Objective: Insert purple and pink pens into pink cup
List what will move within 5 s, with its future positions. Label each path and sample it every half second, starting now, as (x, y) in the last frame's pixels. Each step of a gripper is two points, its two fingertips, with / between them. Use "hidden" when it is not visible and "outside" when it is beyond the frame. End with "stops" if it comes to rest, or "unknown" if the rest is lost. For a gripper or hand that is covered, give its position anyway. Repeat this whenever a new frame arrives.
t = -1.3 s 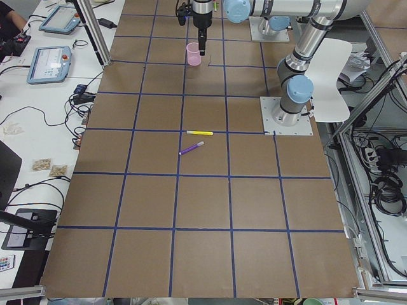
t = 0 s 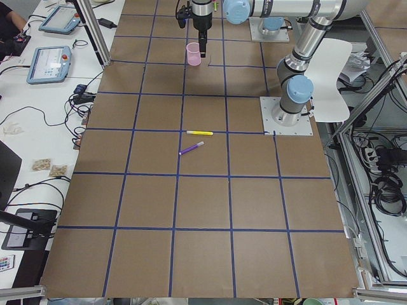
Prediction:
purple pen: (191, 148) (191, 148) (191, 148) (191, 148) (191, 148) (191, 148) (191, 148) (191, 148) (191, 148) (187, 142) (182, 134)
pink pen: hidden hidden hidden hidden (209, 3) hidden hidden (181, 5) (180, 21) (183, 32) (186, 40)
left gripper: (203, 57)/(203, 53) (199, 70)/(200, 65) (196, 82)/(196, 77) (191, 104)/(192, 99) (187, 137)/(188, 131) (187, 147)/(186, 141) (188, 157)/(183, 150) (188, 159)/(182, 151) (186, 158)/(182, 152) (180, 149)/(178, 144) (173, 140)/(172, 135)
right gripper: outside outside outside outside (206, 4)/(206, 1) outside outside (175, 4)/(176, 1) (174, 19)/(176, 16) (177, 30)/(179, 27) (181, 37)/(182, 34)

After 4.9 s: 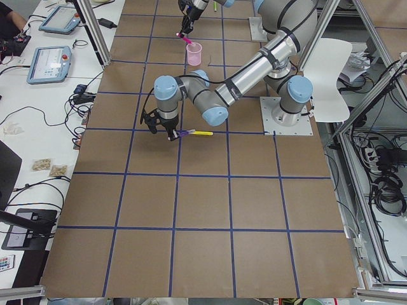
purple pen: (182, 134) (178, 117) (181, 88) (188, 55) (191, 43) (192, 43) (193, 46) (193, 49) (194, 51) stops
pink pen: (186, 40) hidden hidden (194, 53) stops
left gripper: (173, 140)/(172, 135) (168, 121)/(167, 117) (170, 90)/(171, 87) (178, 57)/(178, 54) (184, 45)/(183, 42) (186, 44)/(184, 42) (186, 45)/(184, 43) (188, 46)/(185, 44) (189, 45)/(183, 39) (188, 46)/(181, 37) (186, 55)/(183, 48)

